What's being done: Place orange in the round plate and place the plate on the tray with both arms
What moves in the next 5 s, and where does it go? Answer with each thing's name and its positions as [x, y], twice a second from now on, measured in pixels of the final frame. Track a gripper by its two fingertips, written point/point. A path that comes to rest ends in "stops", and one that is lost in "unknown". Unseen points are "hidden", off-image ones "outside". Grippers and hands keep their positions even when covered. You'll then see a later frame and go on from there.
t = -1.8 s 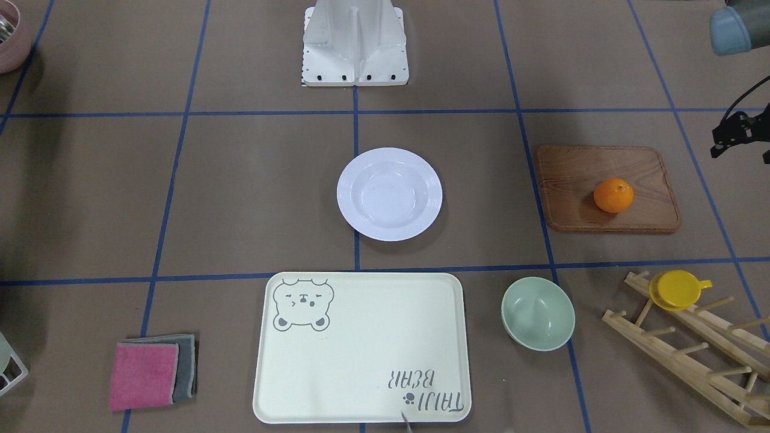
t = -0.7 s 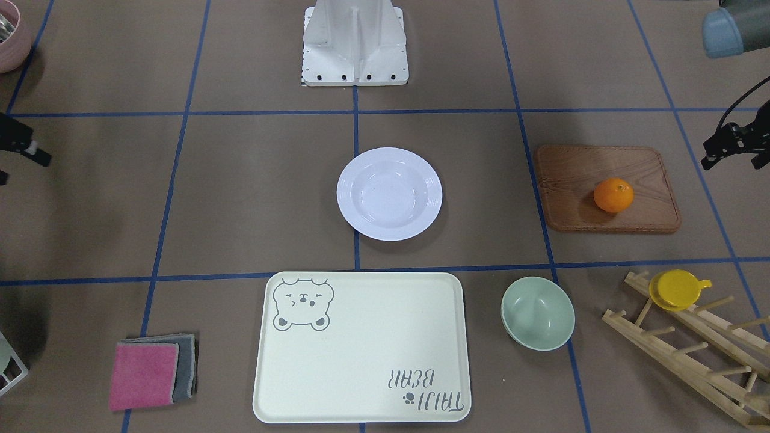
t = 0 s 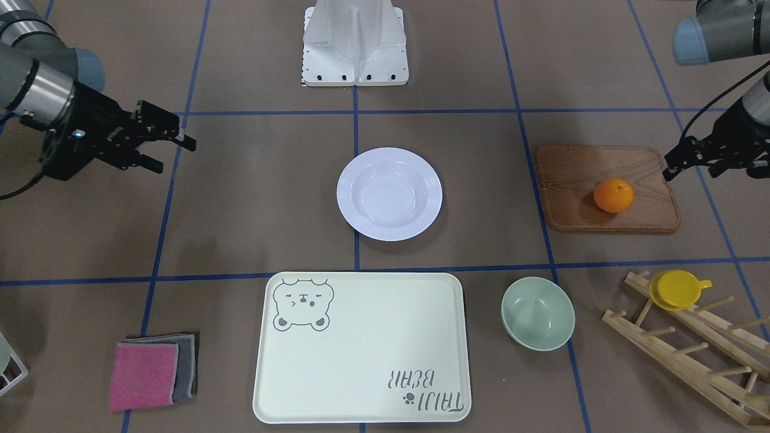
orange: [614, 195] [614, 195] [614, 195] [614, 195] [607, 196] [572, 194] [508, 187] [443, 180] [398, 178] [387, 183] [380, 189]
robot's left gripper: [681, 180]/[640, 183] [645, 192]/[607, 196] [637, 194]/[600, 198] [632, 192]/[596, 196] [625, 192]/[592, 197] [580, 196]/[551, 202] [481, 182]/[451, 190] [436, 171]/[405, 179] [415, 170]/[384, 177] [417, 169]/[379, 177] [423, 169]/[384, 176]
robot's right gripper: [252, 136]/[224, 157] [293, 126]/[266, 147] [296, 126]/[269, 147] [297, 126]/[270, 147] [301, 128]/[274, 149] [315, 150]/[290, 172] [340, 167]/[315, 186] [360, 174]/[335, 191] [364, 174]/[338, 191] [370, 173]/[344, 189] [372, 169]/[349, 186]

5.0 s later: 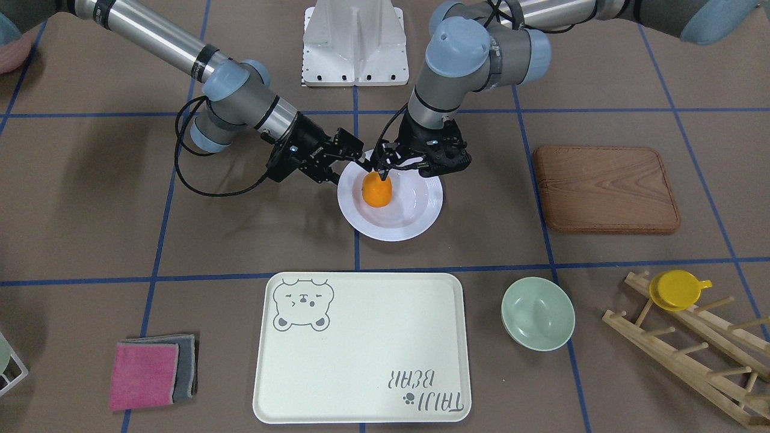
orange: [377, 189] [418, 186] [433, 188] [444, 191] [432, 194] [417, 197] [407, 199] stops
white round plate: [390, 194] [400, 194] [412, 194] [423, 194] [423, 197] [421, 200] stops
robot's left gripper: [422, 169]/[383, 176] [427, 167]/[388, 174] [431, 164]/[392, 171] [438, 161]/[399, 167] [445, 161]/[405, 166] [448, 160]/[408, 166] [448, 160]/[408, 166] [451, 161]/[411, 167] [468, 161]/[428, 164] [487, 159]/[447, 161] [490, 159]/[450, 162]
robot's right gripper: [372, 169]/[348, 186] [374, 168]/[360, 180] [389, 163]/[378, 171] [385, 170]/[383, 171] [384, 171]/[383, 172] [384, 171]/[383, 172] [385, 170]/[382, 173] [384, 173]/[367, 183] [379, 186]/[352, 195] [387, 187]/[360, 196] [399, 185]/[371, 194]

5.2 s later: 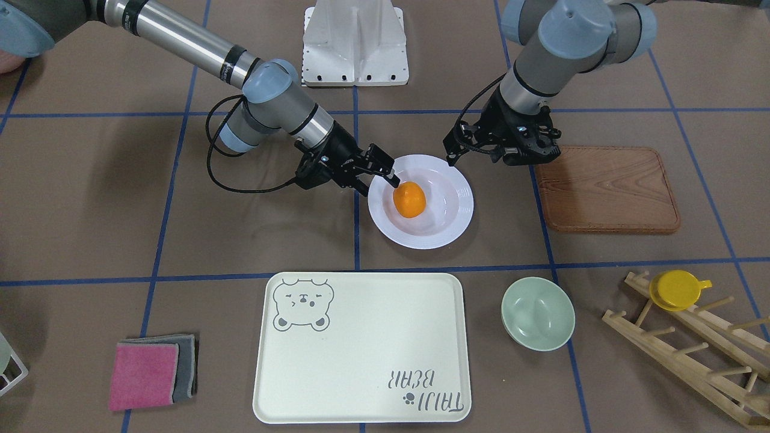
orange: [410, 200] [444, 207] [452, 213] [457, 218] [461, 224] [429, 282] [396, 334] [385, 340] [382, 329] [382, 319] [382, 317]
white round plate: [420, 202] [433, 202] [435, 209] [436, 216] [438, 224] [405, 278] [373, 325] [364, 330] stops
robot's left gripper: [492, 160]/[452, 163] [493, 161]/[454, 163] [494, 160]/[454, 163] [519, 157]/[479, 158] [568, 157]/[526, 153] [624, 172]/[580, 165] [642, 179]/[596, 171] [645, 179]/[600, 171] [646, 178]/[601, 171] [670, 177]/[624, 170] [733, 171]/[685, 161]
robot's right gripper: [401, 183]/[375, 192] [403, 181]/[392, 185] [401, 179]/[400, 180] [406, 174]/[405, 174] [403, 180]/[402, 180] [363, 248]/[363, 249] [346, 282]/[345, 282] [347, 284]/[343, 283] [345, 261]/[313, 261] [197, 217]/[151, 221] outside

